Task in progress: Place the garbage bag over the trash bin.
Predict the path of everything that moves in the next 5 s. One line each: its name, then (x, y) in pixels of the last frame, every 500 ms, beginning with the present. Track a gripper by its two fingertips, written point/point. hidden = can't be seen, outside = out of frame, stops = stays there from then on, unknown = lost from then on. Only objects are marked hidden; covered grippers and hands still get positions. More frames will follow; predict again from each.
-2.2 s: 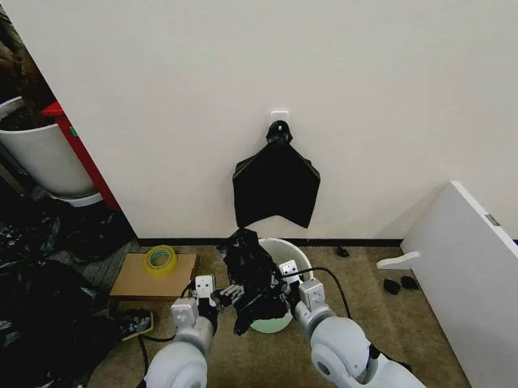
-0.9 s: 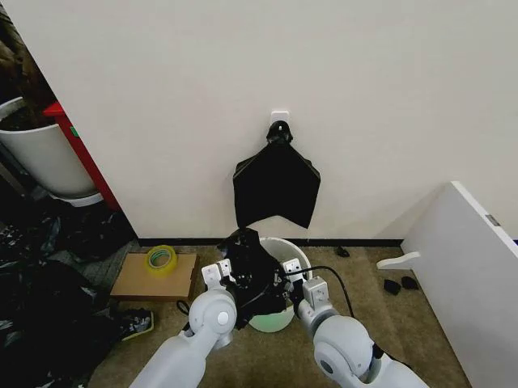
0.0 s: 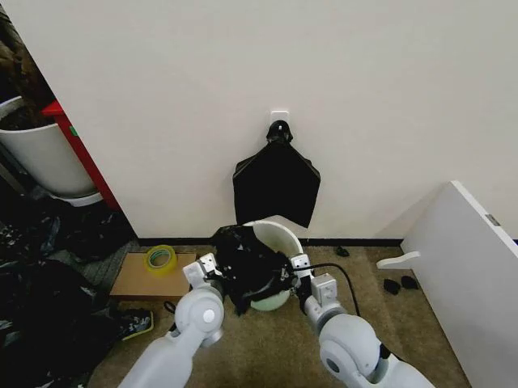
black garbage bag: (249, 266) (257, 263) (257, 268) (260, 277) (263, 287) (263, 290) (264, 291) (265, 293) (263, 297) (260, 295) (256, 289)
pale green trash bin: (264, 265) (258, 259) (257, 267) (258, 273) (260, 279) (261, 280) (261, 281) (262, 285) (264, 290) (262, 290) (258, 287)
robot's left gripper: (229, 269)/(230, 269) (219, 263)/(220, 263) (218, 270)/(218, 270) (217, 269)/(218, 269) (221, 268)/(222, 268) (222, 268)/(223, 268) (222, 269)/(223, 269) (222, 272)/(222, 273) (224, 269)/(224, 269) (223, 273)/(224, 273) (219, 271)/(219, 271)
robot's right gripper: (278, 258)/(278, 258) (305, 253)/(305, 253) (304, 253)/(298, 255) (294, 247)/(272, 267) (277, 237)/(250, 258) (266, 243)/(249, 255) (262, 248)/(260, 250) (273, 233)/(273, 233) (289, 236)/(289, 236) (307, 226)/(293, 232) (317, 230)/(292, 236)

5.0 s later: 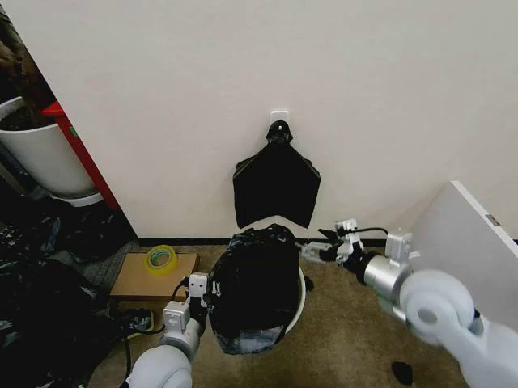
black garbage bag: (256, 289) (257, 287) (260, 284) (263, 280) (273, 276) (274, 275) (267, 266) (262, 262) (264, 267) (266, 274) (266, 275)
pale green trash bin: (258, 287) (259, 287) (261, 287) (263, 289) (270, 292) (270, 289) (262, 278) (257, 274) (259, 280) (261, 288) (261, 288)
robot's left gripper: (219, 271)/(219, 271) (220, 270)/(220, 270) (220, 269)/(221, 269) (222, 270)/(222, 270) (227, 271)/(227, 271) (229, 268)/(229, 268) (221, 267)/(222, 267) (218, 269)/(218, 269) (220, 268)/(221, 268) (222, 272)/(223, 272) (221, 273)/(222, 273)
robot's right gripper: (317, 230)/(292, 236) (306, 256)/(283, 264) (303, 255)/(297, 257) (306, 255)/(306, 255) (329, 253)/(329, 253) (328, 267)/(328, 267) (345, 253)/(335, 252) (343, 258)/(320, 258) (292, 268)/(267, 304) (290, 269)/(276, 293) (283, 288)/(281, 293)

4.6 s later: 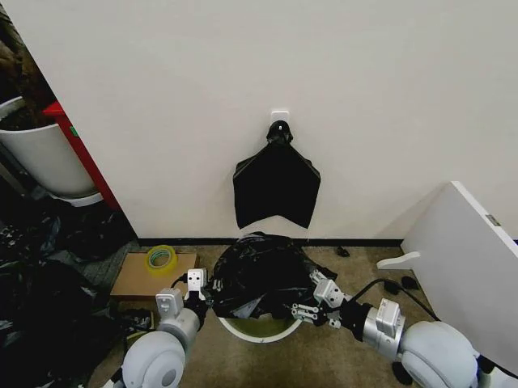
black garbage bag: (266, 276) (266, 275) (261, 277) (258, 278) (258, 277) (257, 275) (251, 273) (253, 279) (261, 281) stops
pale green trash bin: (261, 289) (261, 288) (258, 280) (256, 276) (256, 275) (255, 273) (250, 273) (253, 280) (261, 282) stops
robot's left gripper: (222, 273)/(223, 273) (222, 273)/(222, 273) (219, 270)/(220, 270) (215, 268)/(216, 268) (219, 277)/(219, 277) (215, 270)/(216, 270) (210, 263)/(210, 263) (216, 260)/(217, 260) (225, 251)/(225, 252) stops
robot's right gripper: (288, 275)/(276, 294) (282, 291)/(281, 293) (273, 305)/(273, 305) (283, 344)/(283, 345) (296, 328)/(296, 328) (298, 329)/(298, 331) (307, 313)/(300, 338) (316, 242)/(295, 274) (318, 236)/(297, 260) (311, 233)/(291, 255) (304, 235)/(285, 253)

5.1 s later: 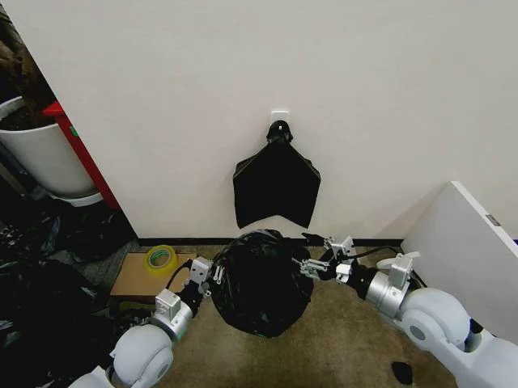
black garbage bag: (262, 283) (264, 284) (264, 284) (267, 285) (267, 284) (266, 283) (268, 285) (271, 287) (273, 289) (264, 278) (256, 267)
pale green trash bin: (262, 285) (264, 285) (264, 285) (267, 287) (267, 286) (266, 285) (268, 287) (271, 289) (273, 290) (264, 279) (256, 268)
robot's left gripper: (227, 252)/(228, 252) (229, 252)/(229, 252) (230, 252)/(230, 252) (232, 252)/(232, 252) (232, 250)/(232, 251) (230, 250)/(231, 250) (231, 251)/(231, 251) (231, 250)/(232, 250) (237, 251)/(238, 252) (237, 251)/(238, 251) (215, 248)/(216, 248)
robot's right gripper: (303, 236)/(286, 251) (292, 243)/(289, 246) (292, 245)/(291, 245) (300, 235)/(300, 235) (310, 232)/(310, 232) (304, 238)/(296, 247) (301, 238)/(296, 243) (299, 238)/(299, 238) (309, 235)/(309, 235) (314, 243)/(314, 243) (332, 233)/(319, 236)

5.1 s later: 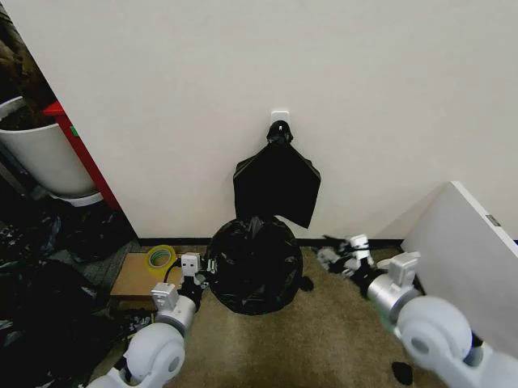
black garbage bag: (254, 265) (281, 273) (297, 281) (295, 284) (291, 283) (292, 285) (291, 285) (290, 286) (287, 283) (282, 280) (267, 279)
pale green trash bin: (254, 266) (281, 274) (297, 282) (295, 285) (291, 285) (292, 286) (291, 287) (290, 288) (287, 285) (282, 280) (267, 280)
robot's left gripper: (216, 249)/(217, 249) (249, 256)/(249, 256) (258, 259)/(258, 259) (254, 260)/(254, 260) (252, 259)/(252, 259) (252, 260)/(253, 260) (253, 261)/(253, 261) (250, 262)/(251, 262) (251, 262)/(251, 262) (244, 259)/(244, 259) (226, 272)/(226, 271)
robot's right gripper: (321, 238)/(309, 241) (287, 261)/(287, 261) (283, 270)/(283, 271) (274, 269)/(274, 269) (271, 273)/(271, 273) (276, 264)/(276, 264) (269, 265)/(269, 265) (269, 267)/(269, 267) (267, 268)/(266, 268) (264, 266)/(260, 268) (293, 234)/(271, 243)

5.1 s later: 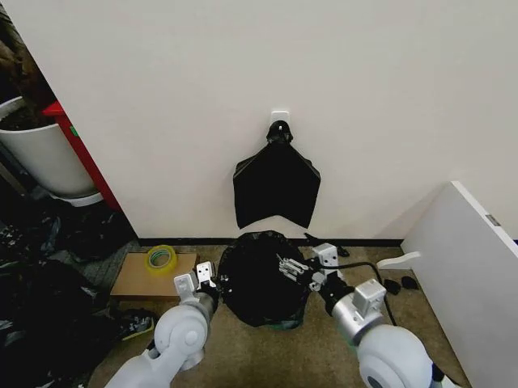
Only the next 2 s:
black garbage bag: (264, 280) (268, 270) stops
robot's left gripper: (227, 274)/(227, 274) (232, 267)/(235, 266) (223, 280)/(240, 272) (204, 245)/(236, 245) (152, 248)/(195, 249)
robot's right gripper: (302, 235)/(276, 244) (317, 241)/(284, 249) (318, 242)/(285, 250) (346, 234)/(313, 239) (396, 262)/(356, 261)

